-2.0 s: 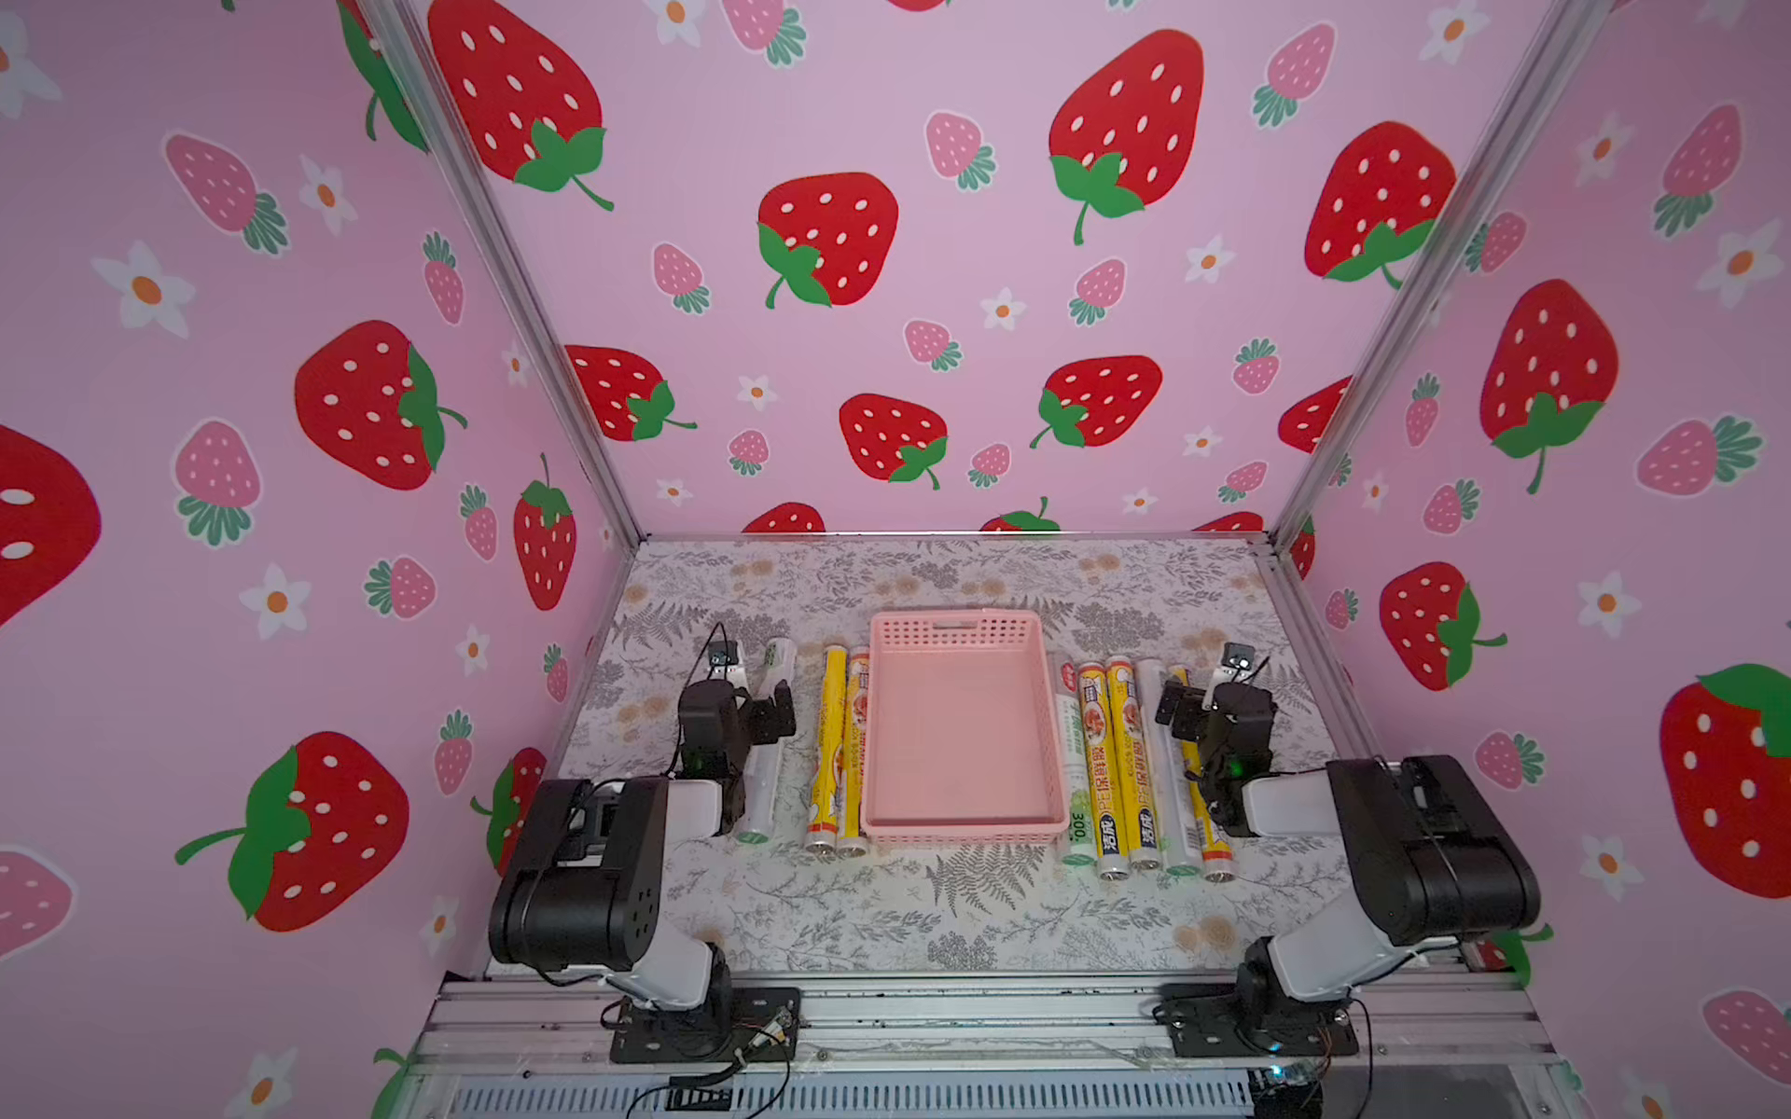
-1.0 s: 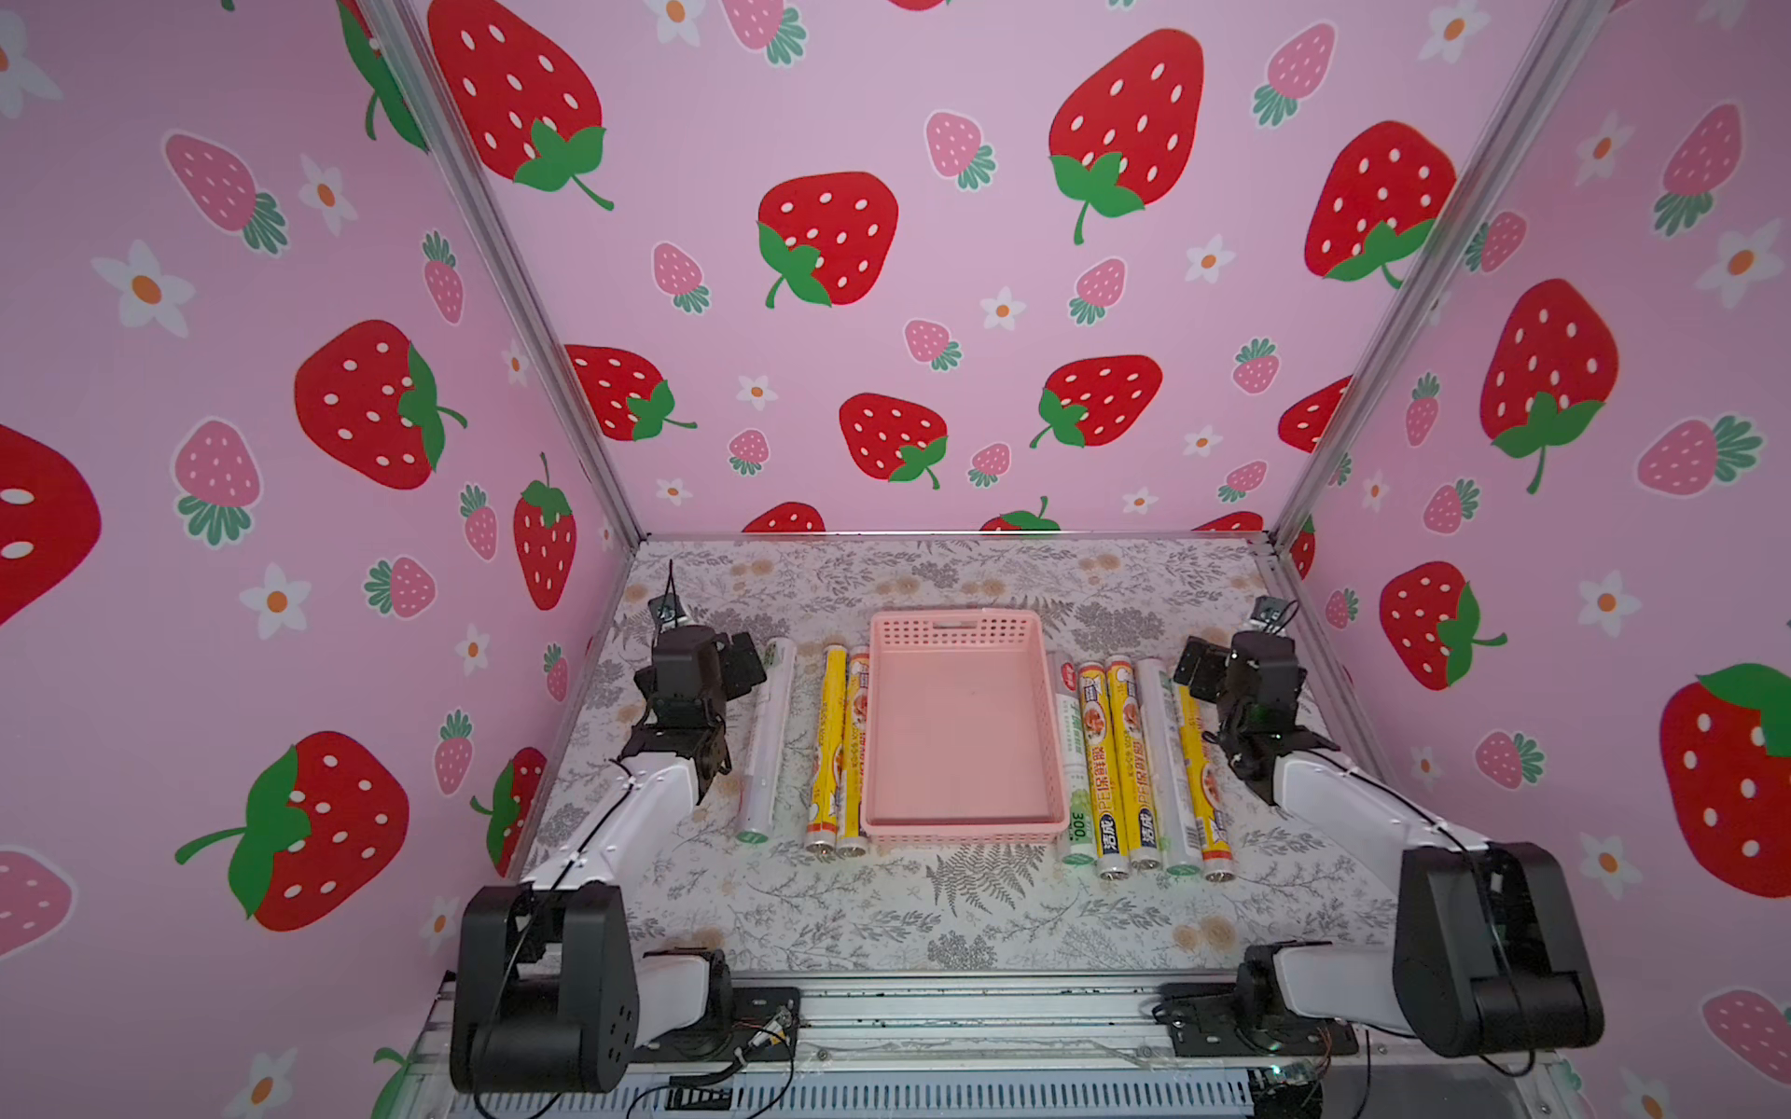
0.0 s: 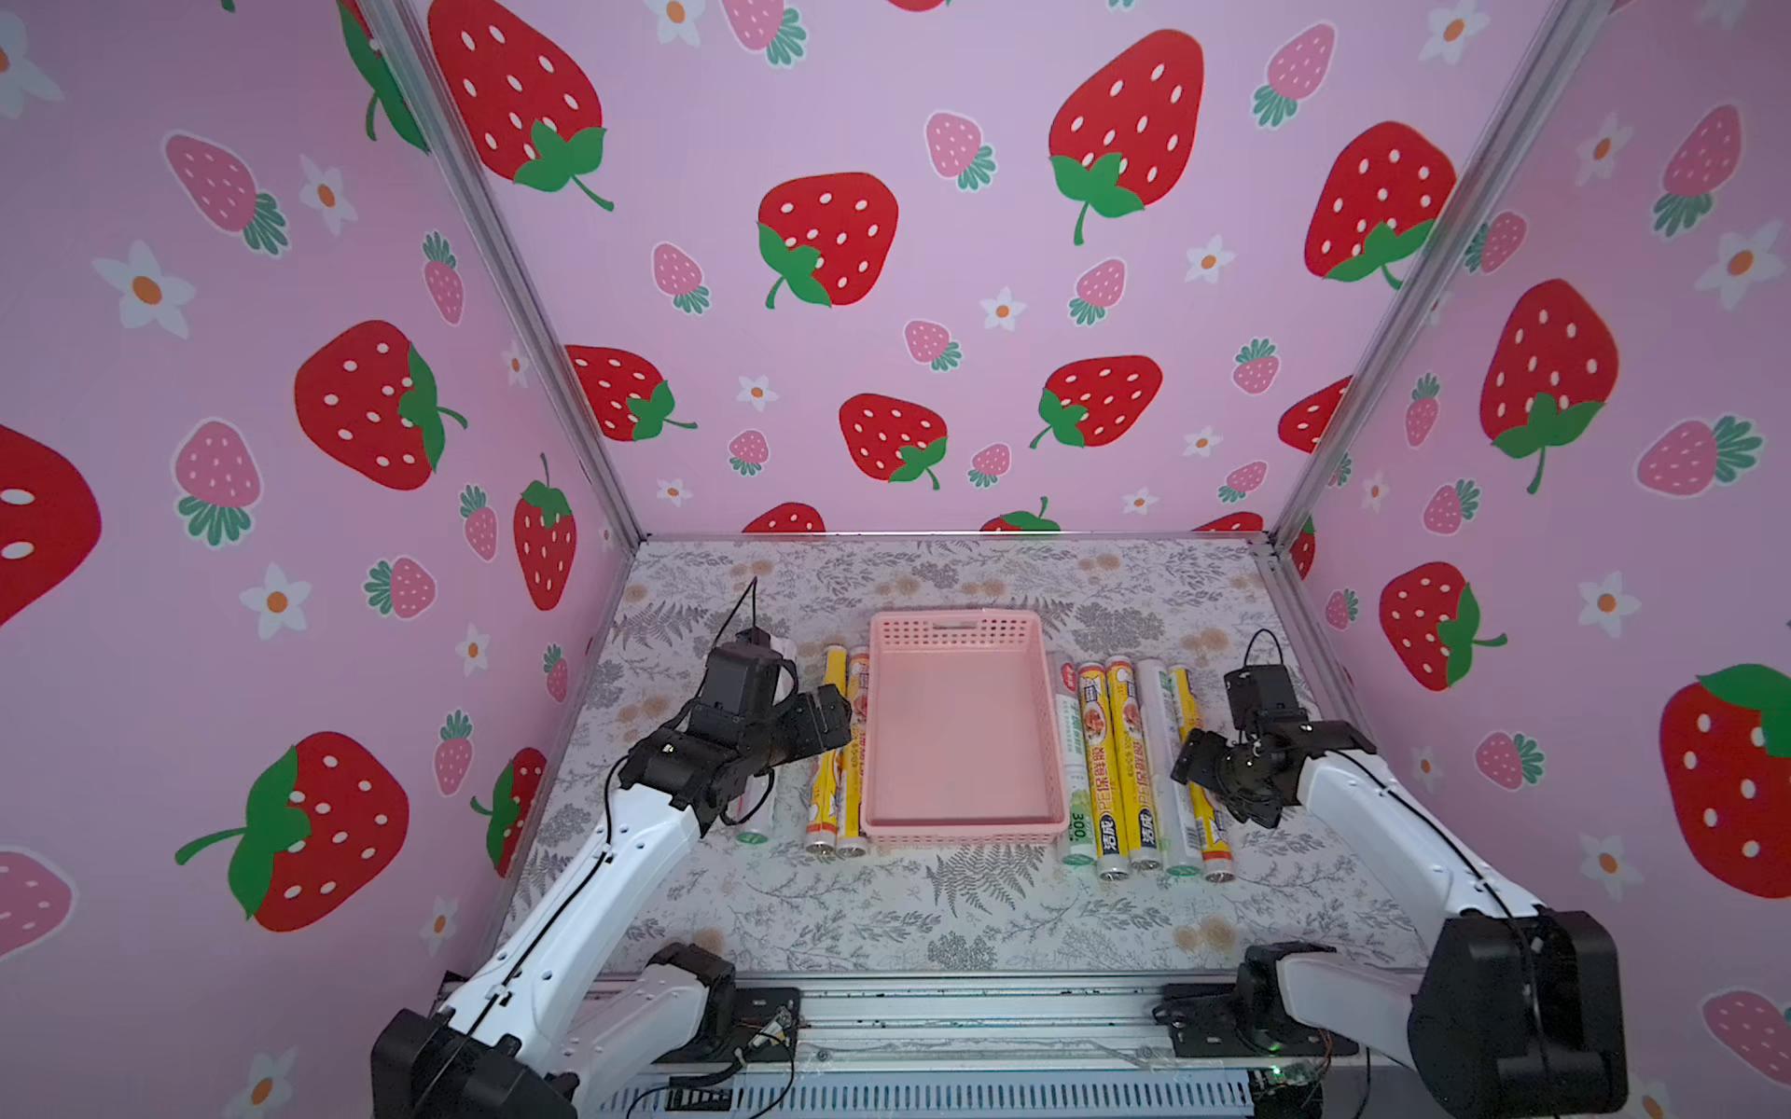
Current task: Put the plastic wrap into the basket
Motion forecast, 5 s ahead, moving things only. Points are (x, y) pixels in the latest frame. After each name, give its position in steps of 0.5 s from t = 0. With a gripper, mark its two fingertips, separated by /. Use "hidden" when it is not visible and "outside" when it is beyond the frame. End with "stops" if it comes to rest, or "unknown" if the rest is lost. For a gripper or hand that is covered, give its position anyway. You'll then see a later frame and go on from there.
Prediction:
slim yellow plastic wrap roll: (1201, 772) (1201, 772) (1209, 767) (1220, 754) (1233, 716) (1175, 694) (1047, 702) (1021, 716) (995, 729) (974, 733) (971, 733)
robot's left gripper: (782, 723)/(847, 704) (778, 732)/(843, 713) (786, 733)/(851, 715) (788, 731)/(854, 714) (814, 709)/(880, 697) (854, 714)/(918, 707) (854, 742)/(918, 734) (840, 750)/(906, 742) (834, 752)/(900, 742) (837, 754)/(890, 744) (829, 801)/(873, 787)
robot's right gripper: (1180, 771)/(1235, 801) (1187, 774)/(1236, 801) (1189, 779)/(1225, 800) (1197, 774)/(1223, 788) (1219, 728)/(1244, 742) (1155, 708)/(1180, 717) (1027, 726)/(1051, 734) (987, 738)/(1010, 745) (986, 750)/(1018, 756) (977, 715)/(1013, 718) (940, 734)/(977, 730)

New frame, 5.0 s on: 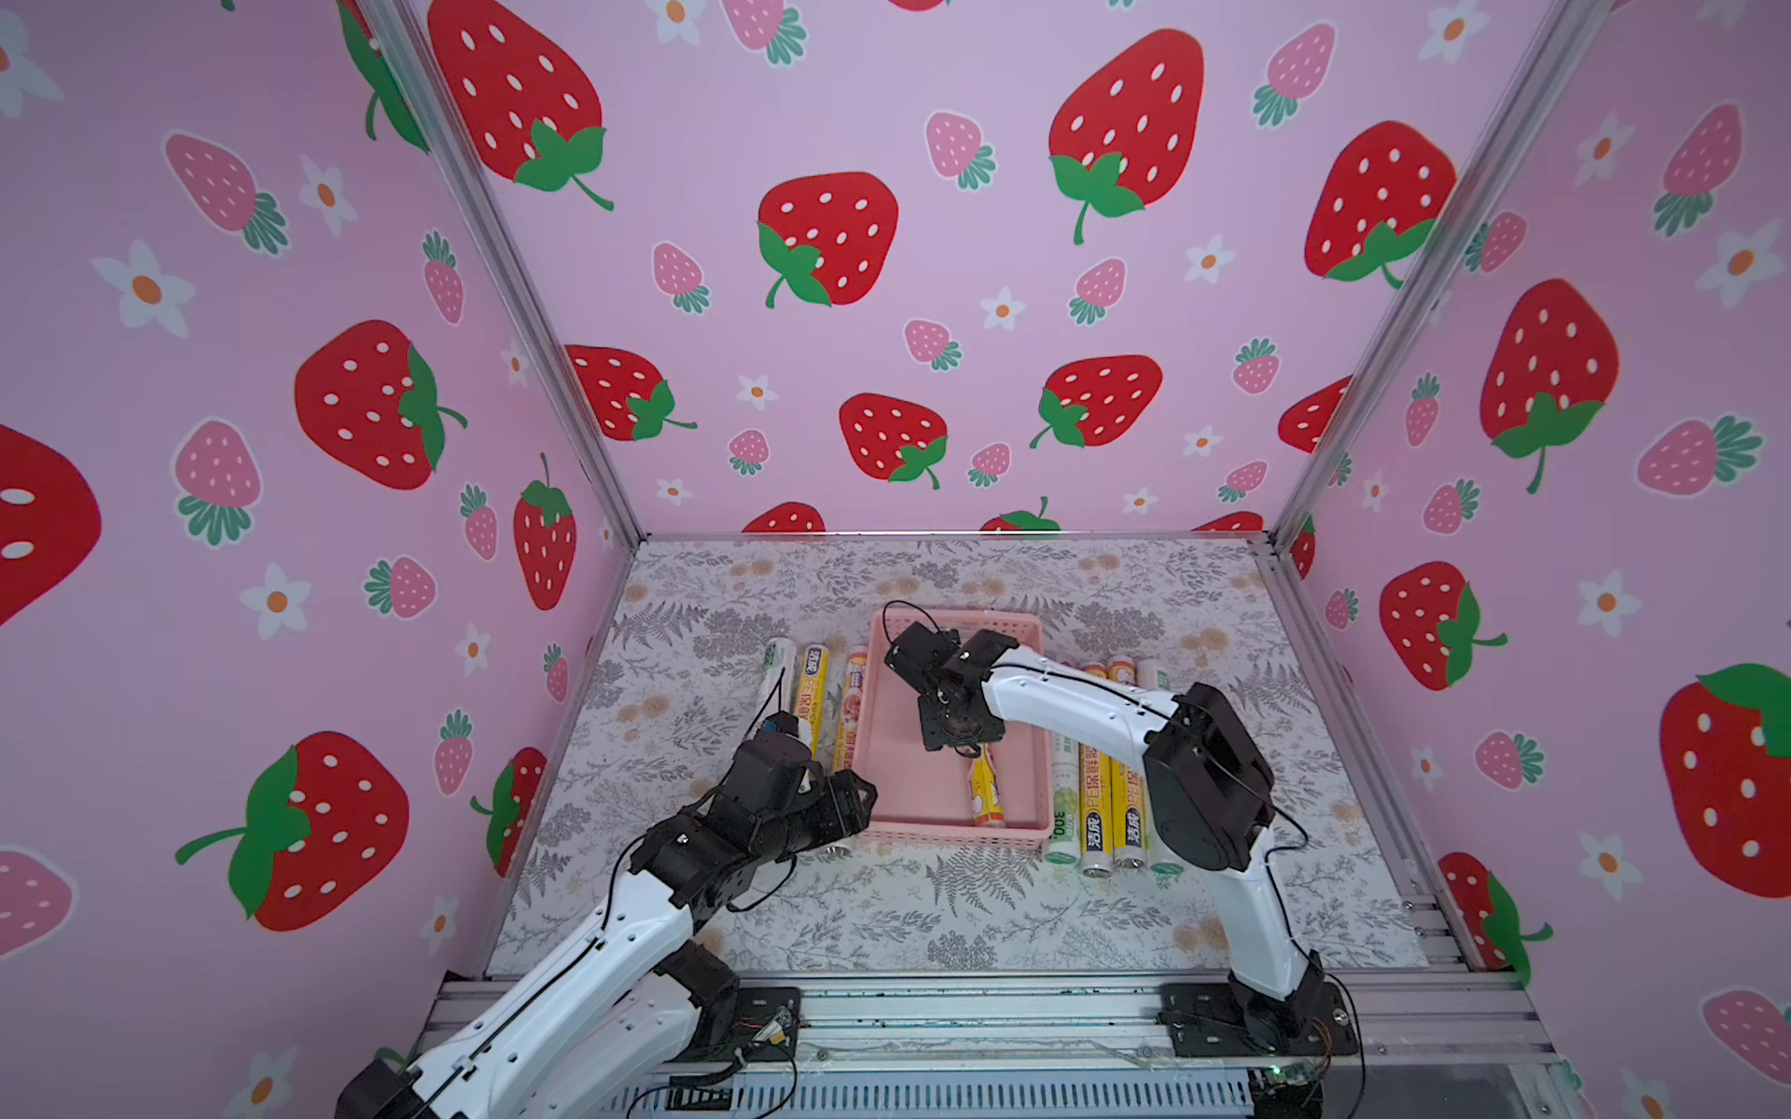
slim yellow plastic wrap roll: (971, 733) (999, 733) (1019, 727) stops
white and green plastic wrap roll: (1159, 764) (1159, 764) (1164, 764) (1164, 764) (1164, 764) (1164, 764) (1164, 764) (1170, 764) (1177, 764) (1181, 764) (1215, 739)
robot's left gripper: (830, 802)/(874, 787) (847, 814)/(894, 800) (861, 814)/(910, 804) (830, 804)/(893, 791) (820, 779)/(888, 768) (825, 777)/(892, 766) (829, 776)/(895, 764) (836, 790)/(902, 778) (839, 779)/(904, 766) (824, 748)/(891, 734) (834, 747)/(900, 734)
robot's right gripper: (941, 733)/(978, 729) (984, 731)/(1016, 728) (982, 693)/(1016, 691) (982, 697)/(1014, 695) (1165, 725)/(1210, 742) (1161, 760)/(1201, 781) (1150, 759)/(1188, 780) (1151, 766)/(1188, 786) (1165, 768)/(1201, 787) (1164, 768)/(1199, 784) (1193, 746)/(1229, 764)

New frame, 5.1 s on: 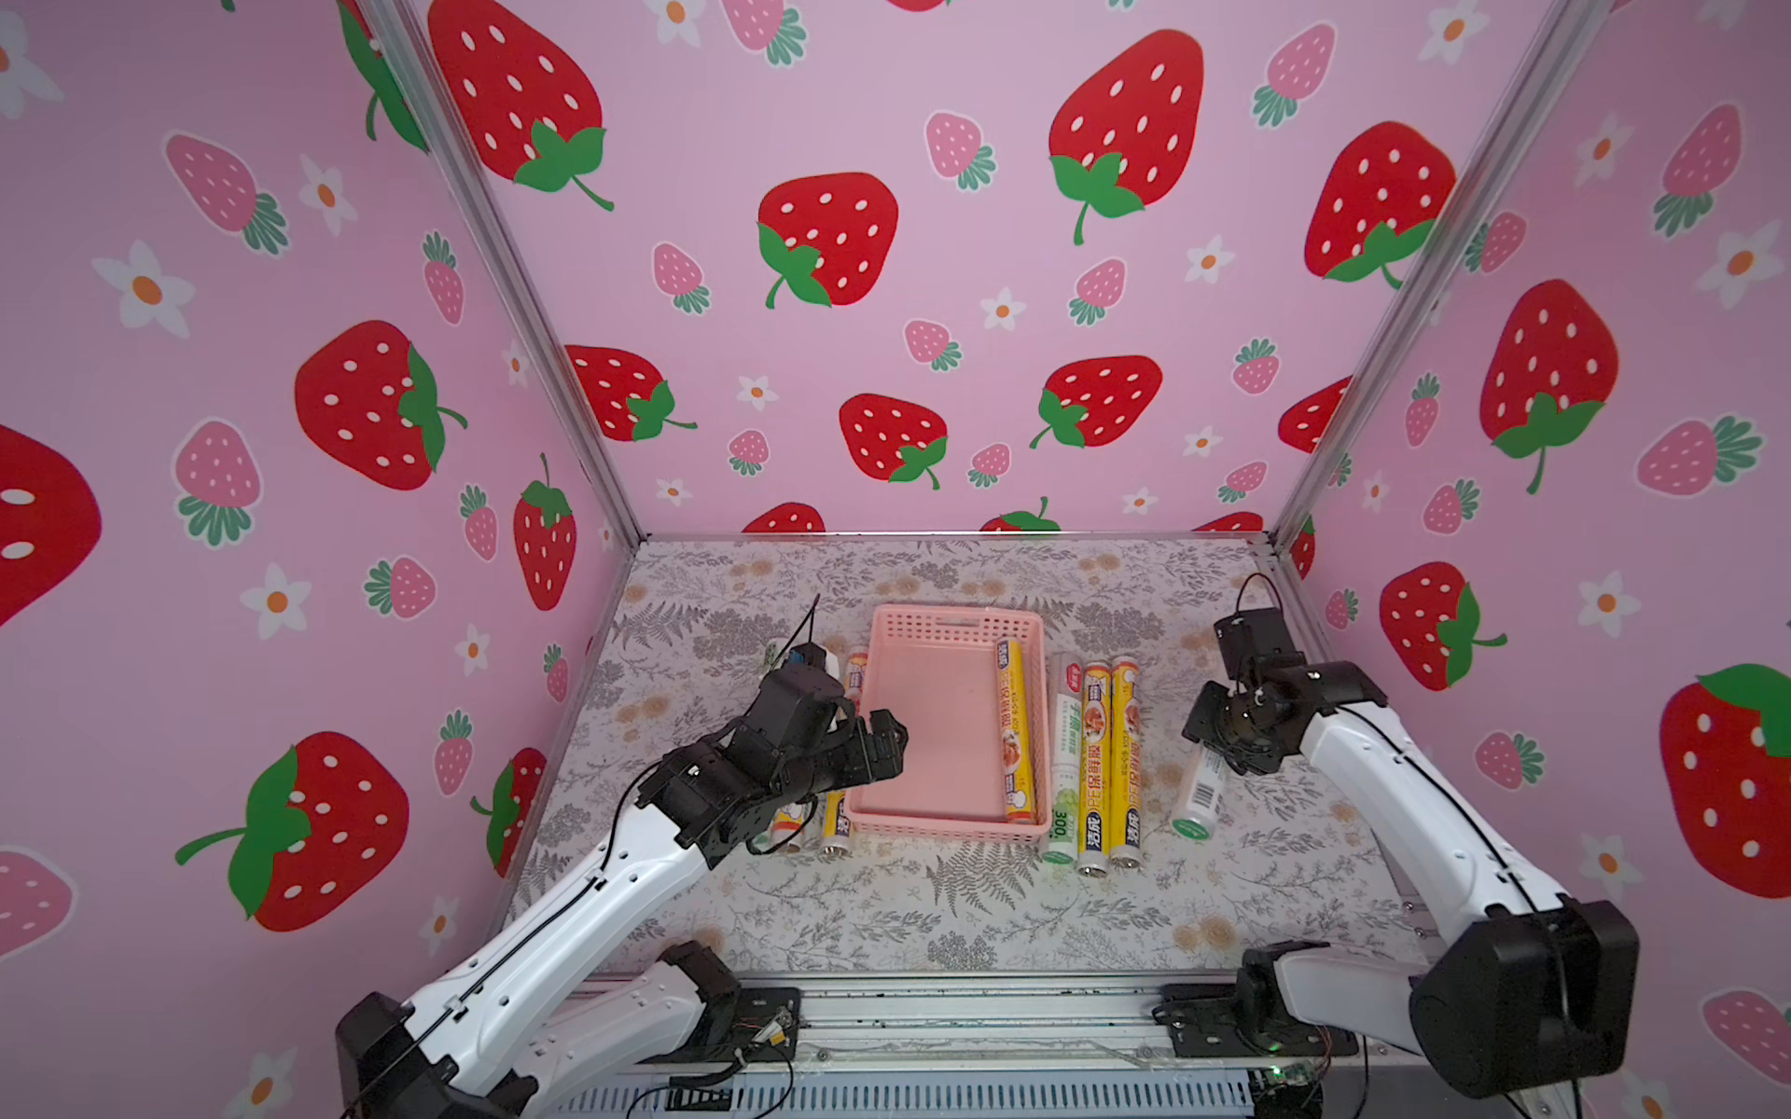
white and green plastic wrap roll: (1223, 733) (1093, 713) (990, 714) (973, 723) (971, 727) (960, 727) (939, 725) stops
robot's left gripper: (839, 744)/(904, 731) (863, 716)/(926, 704) (819, 737)/(883, 724) (814, 742)/(880, 731) (821, 757)/(887, 745) (832, 754)/(895, 742) (872, 736)/(926, 723) (915, 736)/(966, 724) stops
robot's right gripper: (1192, 729)/(1228, 748) (1059, 702)/(1096, 713) (959, 701)/(992, 710) (950, 716)/(982, 725) (947, 735)/(979, 742) (940, 704)/(993, 716) (1019, 672)/(1073, 686) (1129, 750)/(1178, 769) (1114, 775)/(1160, 795) (1127, 799)/(1170, 821) (1136, 800)/(1164, 814)

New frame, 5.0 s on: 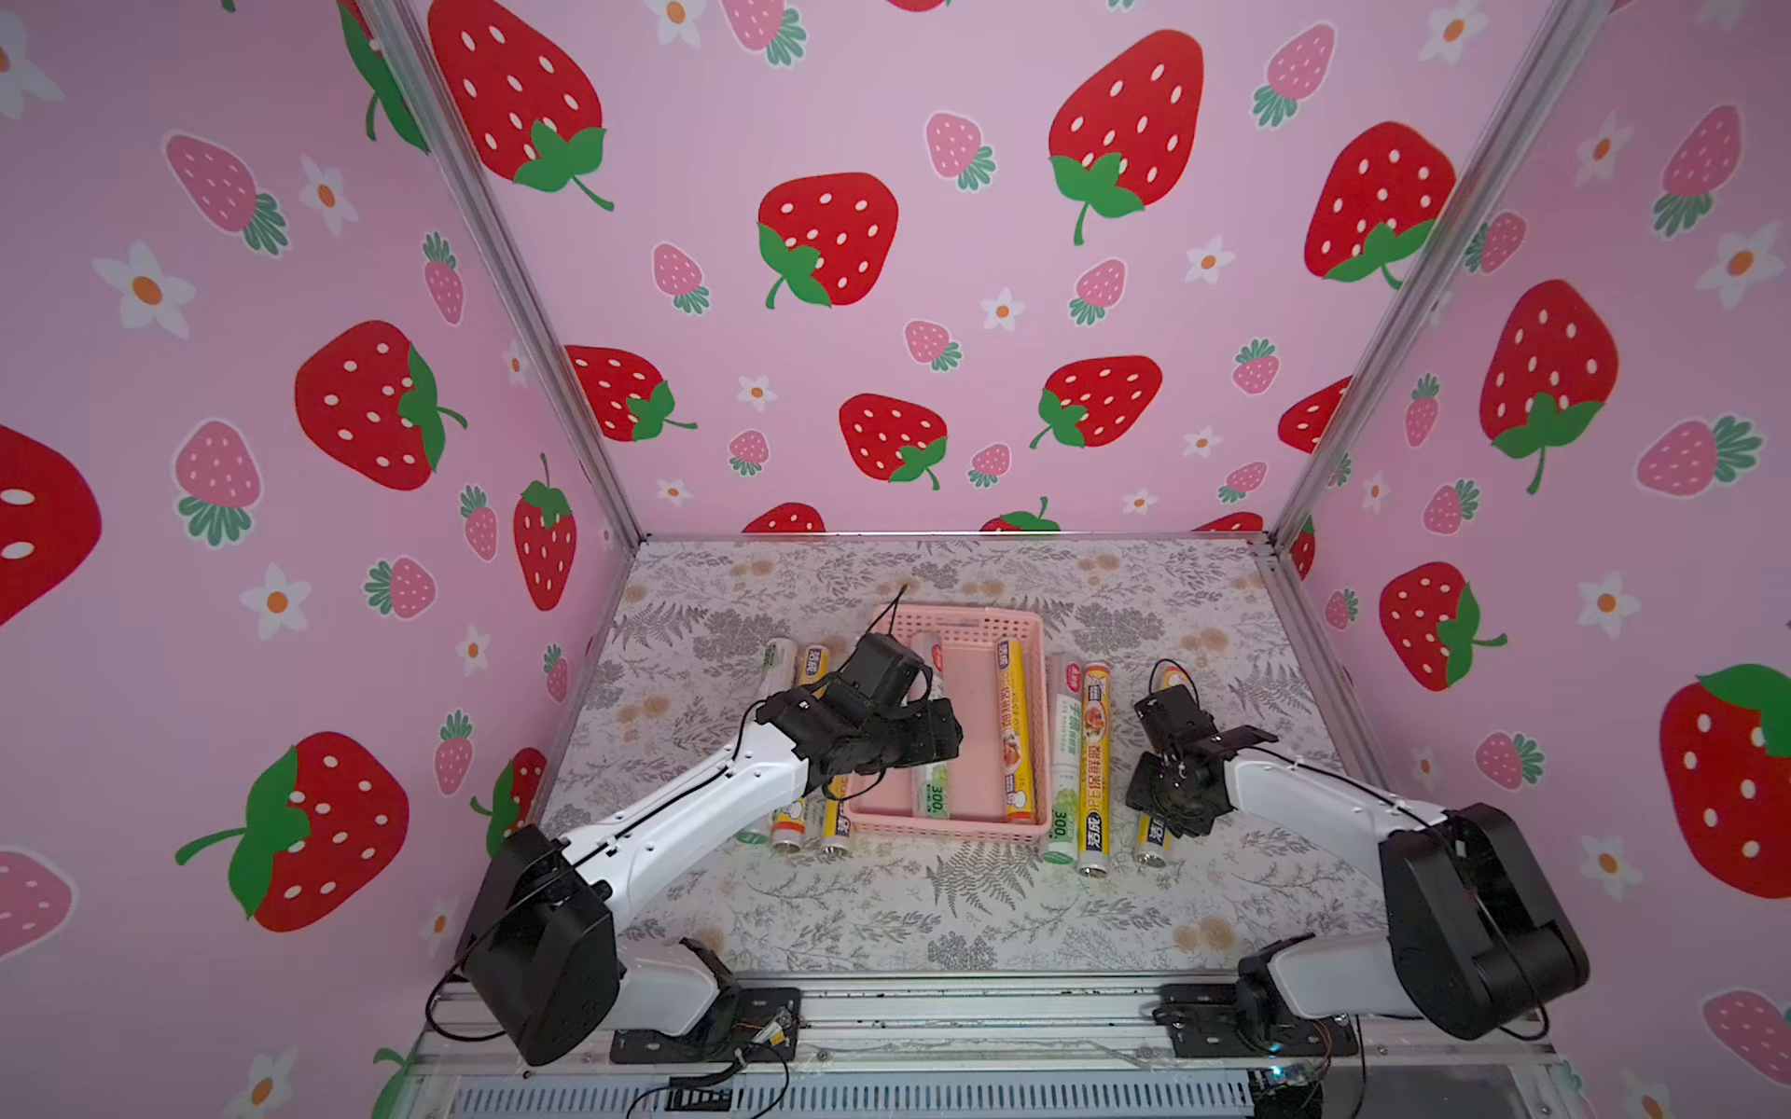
yellow plastic wrap roll: (1159, 764) (1175, 764) (1180, 714) (1128, 685) (1042, 687) (1002, 698) (983, 705) (973, 713) (971, 723) stops
robot's left gripper: (906, 739)/(961, 728) (898, 714)/(955, 705) (918, 718)/(972, 711) (933, 722)/(987, 713) (878, 735)/(939, 725) (839, 748)/(899, 731) (841, 753)/(901, 736) (842, 754)/(902, 737) (842, 754)/(902, 737) (842, 754)/(903, 738) (818, 762)/(880, 744)
robot's right gripper: (1135, 799)/(1165, 815) (1147, 796)/(1175, 811) (1148, 749)/(1177, 763) (1098, 726)/(1127, 737) (1017, 727)/(1046, 735) (978, 740)/(1007, 746) (960, 747)/(987, 752) (950, 763)/(978, 766) (950, 770)/(981, 774) (946, 768)/(989, 772) (942, 748)/(982, 751)

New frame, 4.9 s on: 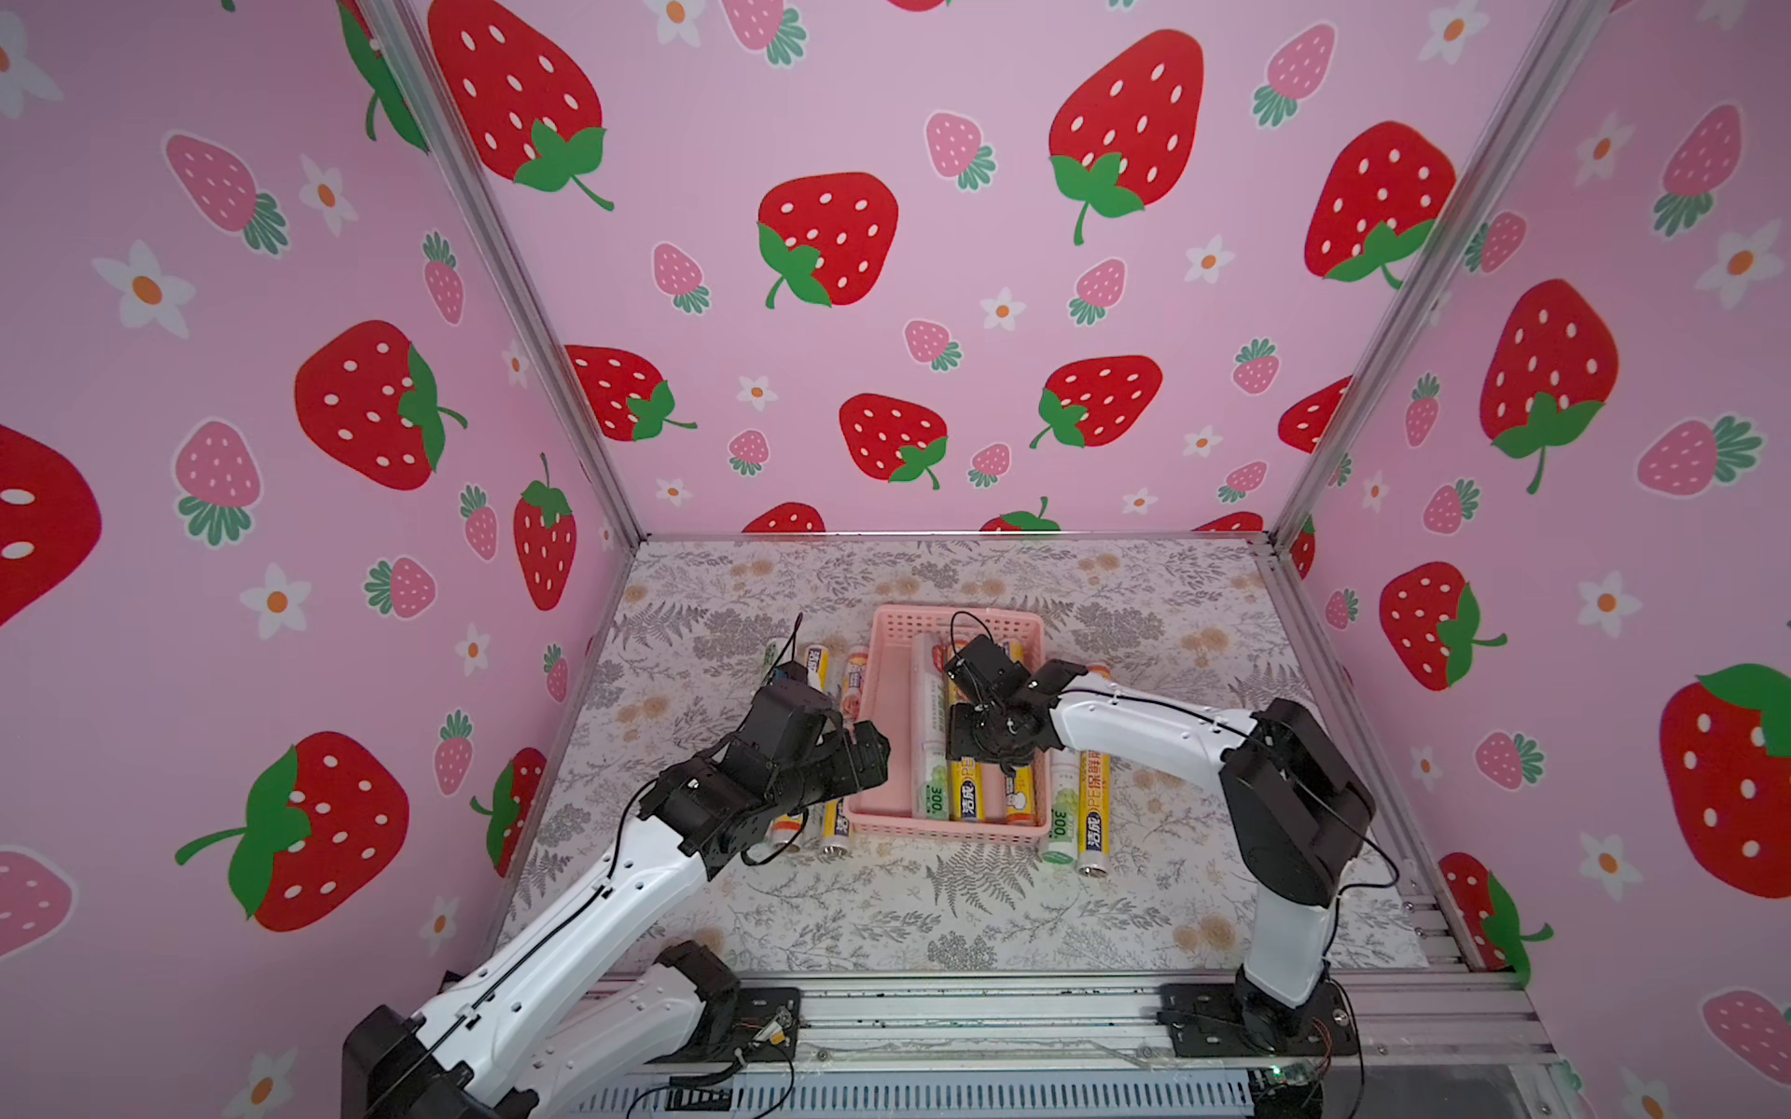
yellow plastic wrap roll: (1094, 769) (1094, 769) (1094, 769) (1095, 769) (1097, 769) (1119, 773) (1130, 767) (1136, 677) (1030, 674) (1014, 694) (998, 714)
robot's left gripper: (824, 759)/(886, 741) (816, 779)/(873, 762) (826, 781)/(879, 766) (837, 782)/(889, 768) (839, 781)/(891, 767) (842, 785)/(894, 772) (838, 776)/(892, 764) (868, 718)/(924, 710) (844, 750)/(900, 734) (817, 771)/(873, 751) (817, 772)/(873, 752)
robot's right gripper: (947, 747)/(987, 751) (916, 745)/(954, 748) (938, 703)/(977, 706) (1083, 768)/(1126, 781) (1084, 791)/(1123, 803) (1101, 797)/(1133, 809) (1111, 791)/(1139, 801) (1108, 708)/(1138, 719) (1007, 704)/(1036, 709) (969, 728)/(996, 731) (969, 753)/(997, 757)

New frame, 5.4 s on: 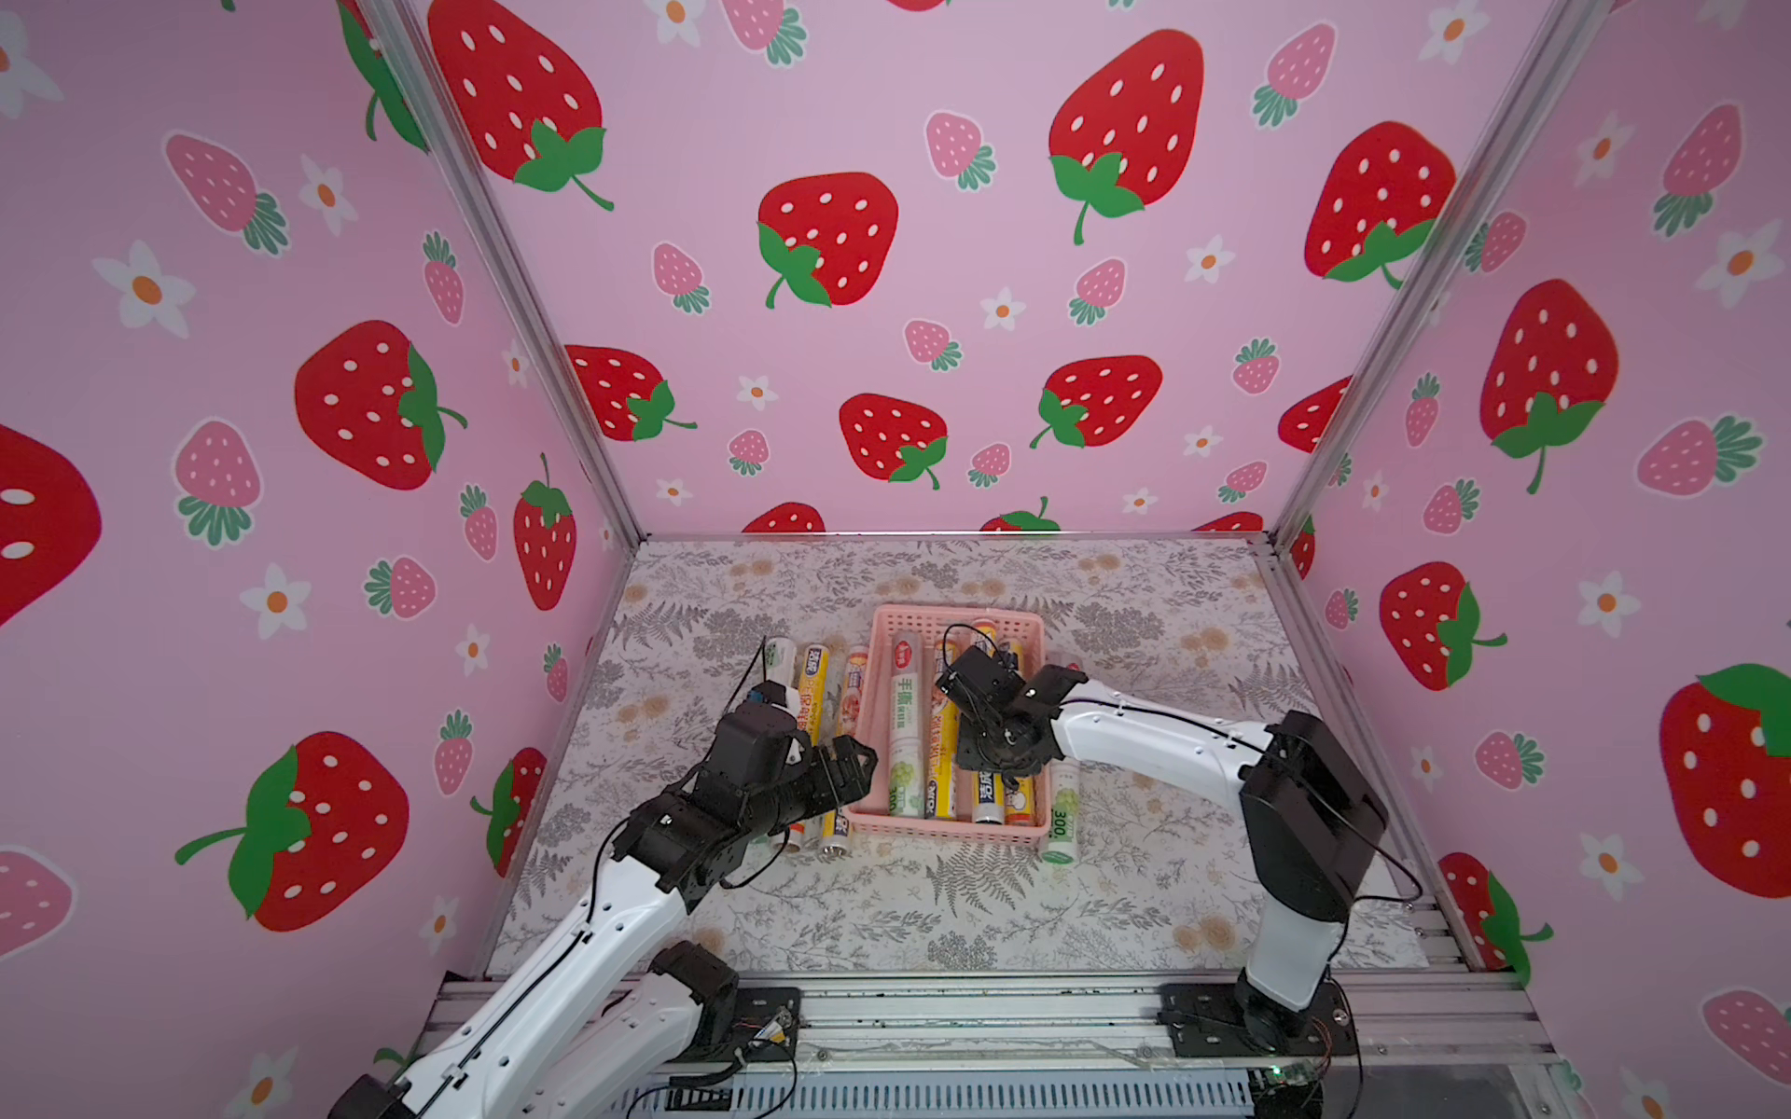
white and green plastic wrap roll: (1066, 761) (1066, 761) (1066, 761) (1066, 761) (1066, 761) (1066, 761) (1097, 759) (1105, 751) (1134, 725) (1068, 714) (1013, 711)
robot's left gripper: (816, 773)/(873, 752) (816, 775)/(872, 754) (815, 778)/(872, 758) (817, 780)/(875, 762) (821, 779)/(877, 761) (825, 781)/(881, 762) (828, 781)/(884, 763) (821, 771)/(878, 753) (814, 726)/(875, 712) (836, 737)/(894, 721) (839, 753)/(895, 736)
robot's right gripper: (967, 754)/(995, 758) (950, 758)/(992, 763) (923, 750)/(966, 755) (973, 694)/(1019, 702) (1067, 748)/(1113, 764) (1051, 751)/(1094, 765) (1082, 750)/(1128, 766) (1082, 766)/(1122, 778) (1108, 743)/(1143, 754) (1053, 688)/(1088, 698) (976, 711)/(1009, 718)

